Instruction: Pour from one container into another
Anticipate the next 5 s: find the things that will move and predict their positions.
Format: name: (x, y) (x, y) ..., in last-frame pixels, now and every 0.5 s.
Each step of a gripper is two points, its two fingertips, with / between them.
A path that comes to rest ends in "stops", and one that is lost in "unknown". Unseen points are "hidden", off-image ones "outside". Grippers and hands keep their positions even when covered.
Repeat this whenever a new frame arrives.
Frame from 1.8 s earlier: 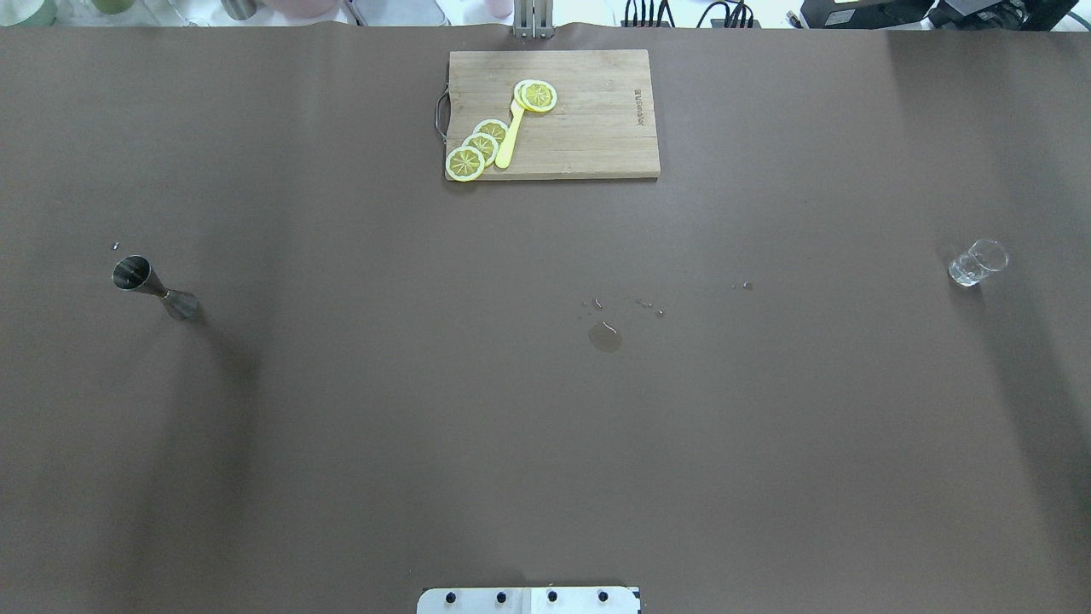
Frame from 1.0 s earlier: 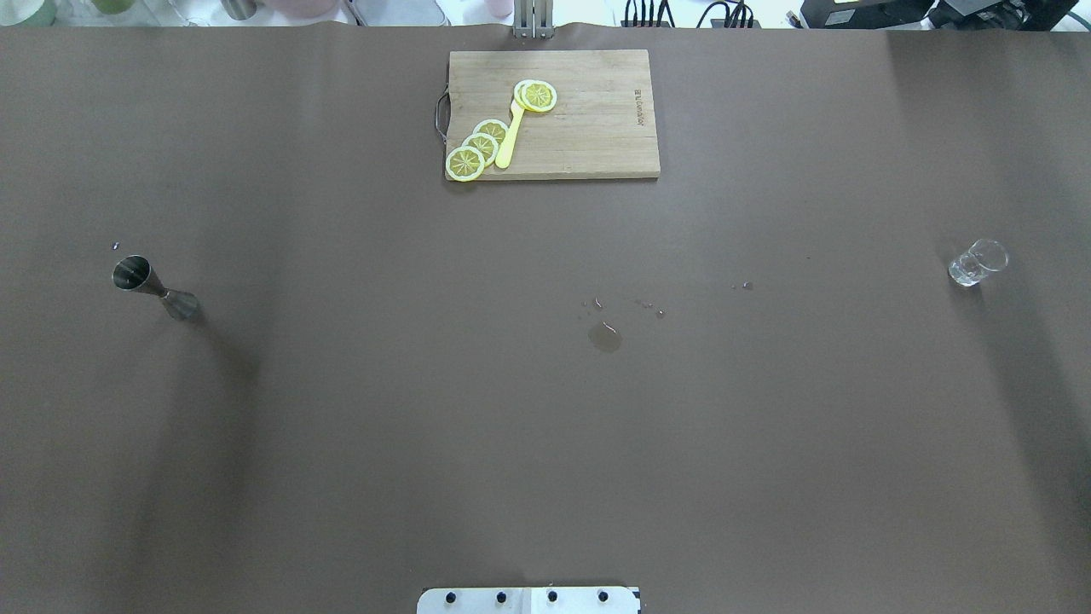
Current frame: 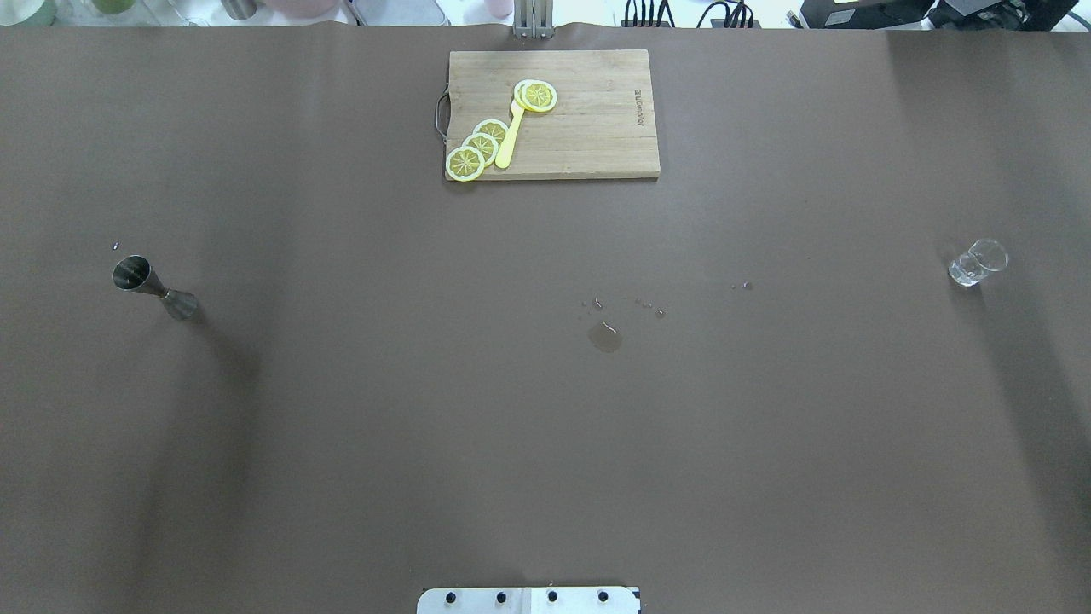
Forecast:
robot's left gripper: outside outside outside outside outside outside outside outside outside outside/(11, 185) outside/(54, 191)
robot's right gripper: outside outside outside outside outside outside outside outside (1084, 285)/outside (1059, 297)/(1082, 251) (1044, 287)/(1062, 240)

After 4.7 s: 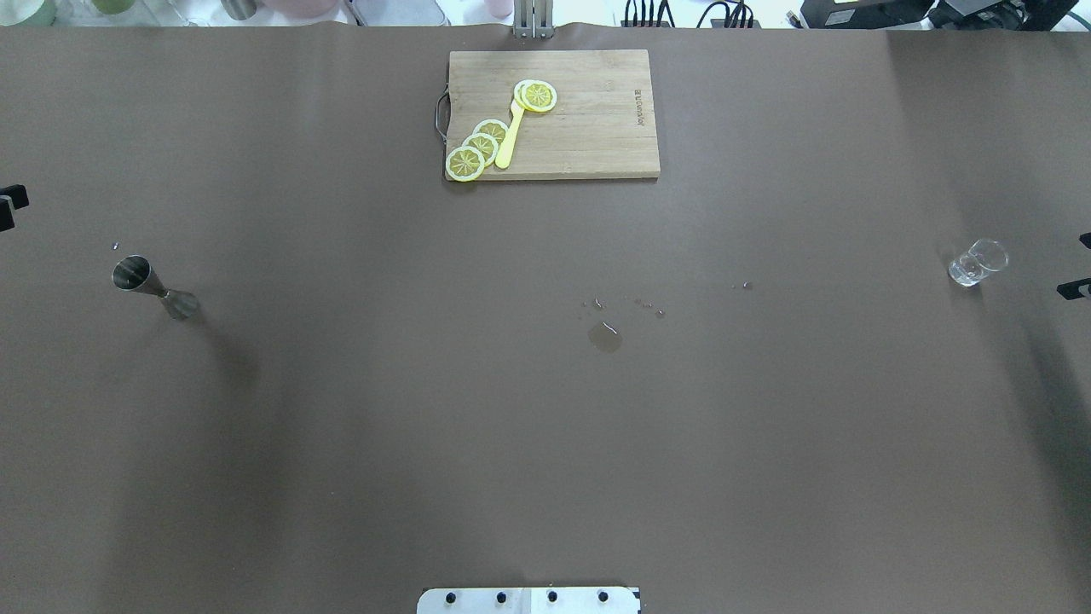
robot's left gripper: outside/(28, 187) outside/(71, 198) (41, 208)/(113, 223) (89, 237)/(156, 249) (95, 254)/(159, 265) (108, 262)/(170, 271) (113, 277)/(173, 286) (114, 288)/(174, 295) (117, 291)/(177, 298) (128, 285)/(190, 293) (134, 279)/(196, 286)
robot's right gripper: (1055, 297)/(1075, 251) (1037, 276)/(1055, 229) (1031, 261)/(1050, 213) (1035, 270)/(1054, 224) (1023, 255)/(1043, 210) (1016, 255)/(1033, 210) (1002, 267)/(1018, 223) (979, 268)/(997, 224) (983, 281)/(1000, 236) (990, 280)/(1009, 236) (995, 274)/(1020, 230)

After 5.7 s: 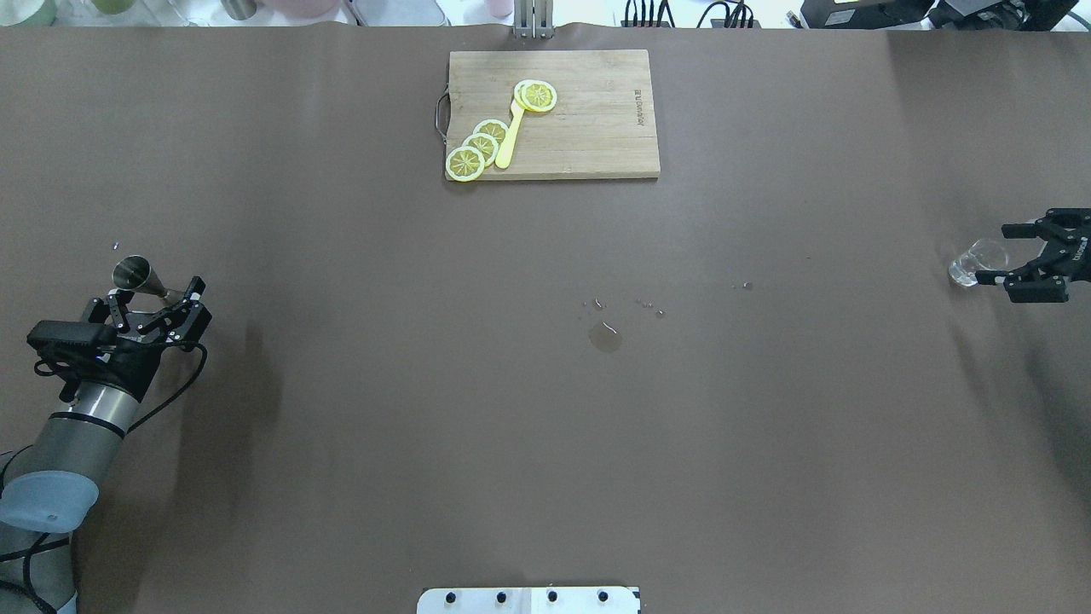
steel jigger: (157, 288) (157, 288) (157, 288) (157, 288) (157, 288) (152, 288) (147, 287) (144, 276) (142, 273) (153, 276) (188, 282)
small clear glass: (979, 263) (979, 263) (979, 263) (979, 263) (979, 263) (978, 263) (977, 263) (969, 259) (953, 248) (921, 219) (909, 197)
robot's left gripper: (145, 272)/(206, 277) (141, 272)/(201, 276) (144, 273)/(202, 276) (152, 270)/(192, 272) (143, 271)/(183, 273) (145, 270)/(180, 272) (152, 269)/(174, 270) (159, 265)/(175, 266) (155, 262)/(170, 263) (169, 266)/(183, 267) (203, 272)/(217, 274)
robot's right gripper: (972, 280)/(996, 238) (958, 291)/(980, 247) (958, 298)/(978, 252) (958, 295)/(979, 249) (958, 287)/(980, 244) (955, 280)/(974, 245) (954, 275)/(967, 249) (947, 273)/(959, 247) (935, 266)/(946, 240) (900, 233)/(912, 207) (891, 212)/(904, 186)

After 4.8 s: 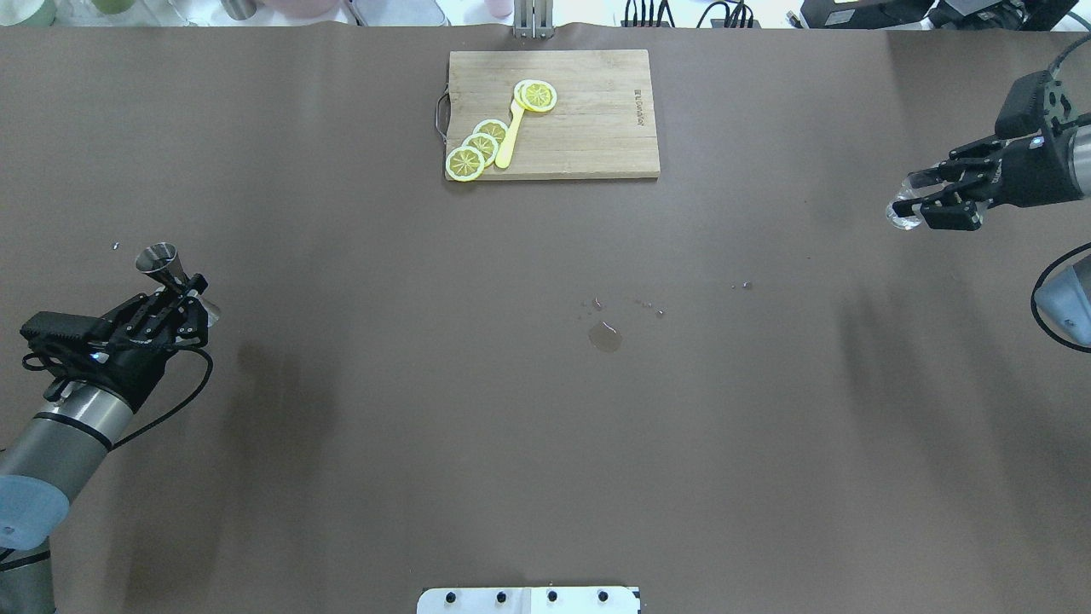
steel jigger: (177, 281) (207, 283) (248, 282) (315, 263) (386, 248) (444, 228) (491, 219) (522, 226) (555, 233) (590, 241) (606, 238)
small clear glass: (910, 201) (907, 190) (879, 179) (822, 174) (778, 186) (740, 201) (714, 200) (701, 198) (687, 210) (673, 225) (659, 232)
robot's left gripper: (194, 273)/(208, 274) (223, 273)/(236, 277) (265, 280)/(278, 286) (329, 267)/(340, 276) (393, 255)/(402, 266) (449, 237)/(456, 250) (492, 225)/(496, 239) (531, 234)/(533, 248) (569, 241)/(570, 256) (593, 249)/(594, 264) (605, 248)/(607, 262)
robot's right gripper: (891, 215)/(904, 190) (888, 203)/(902, 178) (859, 190)/(875, 165) (804, 183)/(822, 157) (759, 197)/(776, 169) (722, 213)/(737, 184) (697, 217)/(708, 183) (682, 217)/(692, 182) (666, 225)/(677, 190) (656, 251)/(667, 215) (645, 256)/(656, 220)

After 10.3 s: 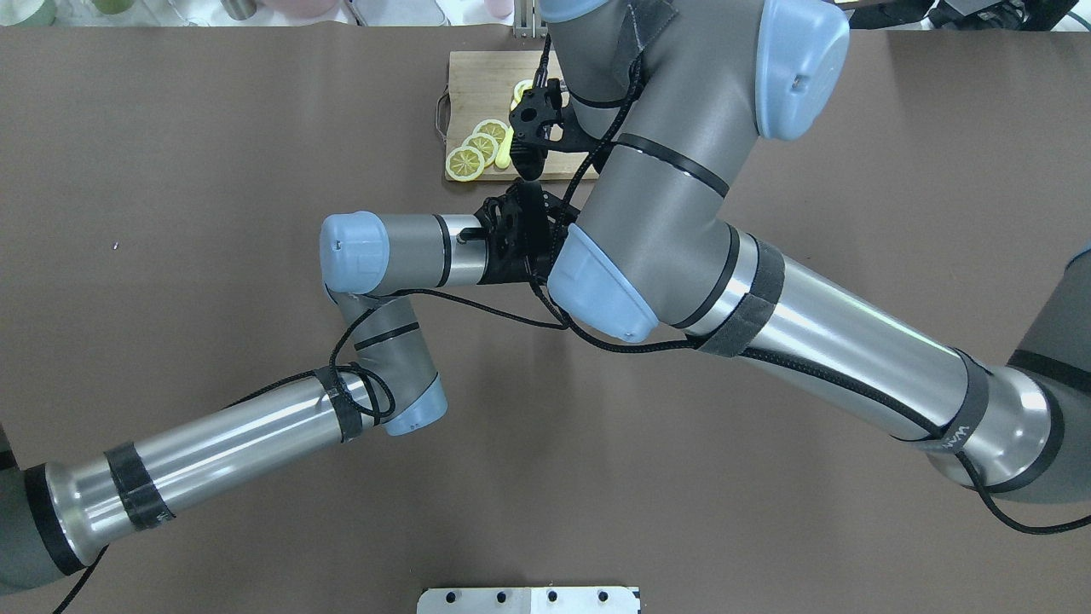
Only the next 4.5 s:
robot's right gripper: (648, 250)/(652, 212) (652, 251)/(655, 213) (655, 251)/(657, 213) (658, 252)/(659, 213) (660, 250)/(661, 211) (657, 246)/(657, 208) (658, 246)/(658, 207) (659, 244)/(659, 206) (664, 243)/(664, 204) (670, 246)/(669, 206)

